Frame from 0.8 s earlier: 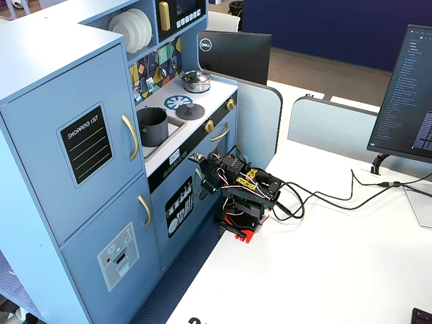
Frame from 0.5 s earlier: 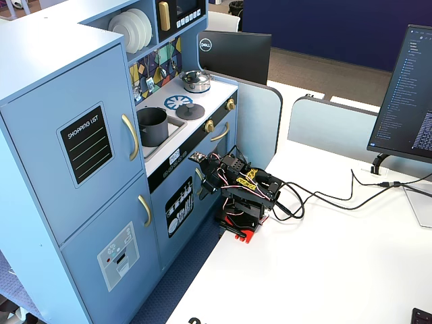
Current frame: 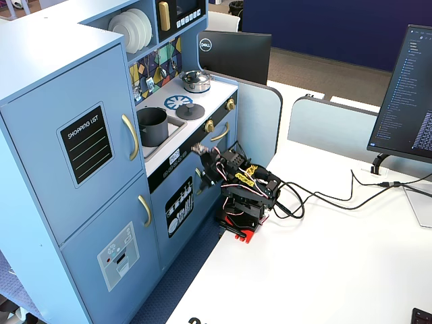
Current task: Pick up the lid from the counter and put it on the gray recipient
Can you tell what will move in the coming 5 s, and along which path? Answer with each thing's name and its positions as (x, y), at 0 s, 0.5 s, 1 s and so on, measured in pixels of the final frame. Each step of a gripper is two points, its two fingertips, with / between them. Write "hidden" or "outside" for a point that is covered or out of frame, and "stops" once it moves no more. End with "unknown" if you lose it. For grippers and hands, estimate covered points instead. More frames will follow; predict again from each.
gray round lid: (190, 111) (190, 111) (190, 111) (190, 111) (190, 111) (190, 111) (189, 109) (184, 101) (169, 98) (155, 108) (151, 112)
black robot gripper: (198, 193)/(196, 189) (195, 143)/(201, 139) (191, 105)/(203, 101) (185, 112)/(198, 107) (183, 111)/(194, 106) (183, 109)/(191, 105) (184, 105)/(191, 103) (180, 97)/(187, 94) (166, 95)/(172, 91) (152, 105)/(157, 101) (147, 110)/(152, 105)

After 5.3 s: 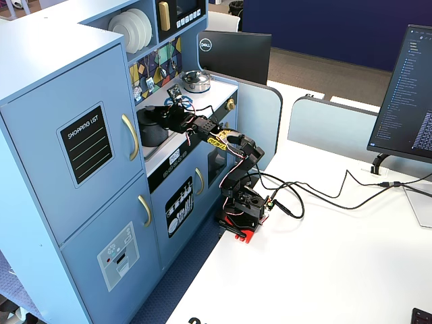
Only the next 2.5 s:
black robot gripper: (145, 113)/(150, 109) (142, 117)/(149, 109) (141, 119)/(151, 104) (168, 126)/(178, 113) (189, 168)/(194, 156) (200, 197)/(198, 193)

